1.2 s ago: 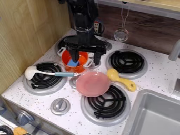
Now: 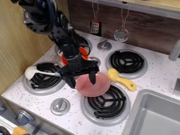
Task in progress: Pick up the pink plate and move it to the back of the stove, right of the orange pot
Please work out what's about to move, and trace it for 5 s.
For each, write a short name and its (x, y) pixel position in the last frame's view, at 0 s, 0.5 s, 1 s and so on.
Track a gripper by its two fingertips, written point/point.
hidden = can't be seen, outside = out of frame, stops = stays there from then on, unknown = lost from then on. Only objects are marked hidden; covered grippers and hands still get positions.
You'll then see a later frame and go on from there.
pink plate: (93, 84) (93, 84) (93, 84) (93, 84) (95, 84) (96, 83) (95, 82) (95, 81) (94, 80) (94, 74) (91, 67)
yellow spoon: (120, 79) (120, 79) (120, 79) (120, 79) (122, 79) (124, 80) (128, 80) (131, 80) stops
black robot gripper: (73, 88)/(94, 84) (74, 90)/(94, 85) (75, 92)/(94, 86) (76, 94)/(94, 87) (78, 94)/(93, 88) (81, 93)/(91, 88) (79, 88)/(87, 85) (78, 83)/(83, 82) (79, 78)/(83, 77) (80, 70)/(85, 70) (78, 62)/(83, 62)

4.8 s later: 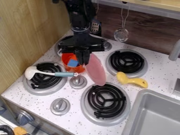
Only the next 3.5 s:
pink plate: (95, 69) (86, 64) (84, 55) (91, 50) (102, 49) (108, 49) (106, 50) (101, 52)
black robot gripper: (82, 65)/(86, 65) (74, 57)/(79, 57) (73, 48)/(77, 48) (79, 43)/(84, 44) (91, 42)/(95, 43) (97, 42)/(101, 43) (96, 43)/(100, 45) (94, 48)/(97, 46)

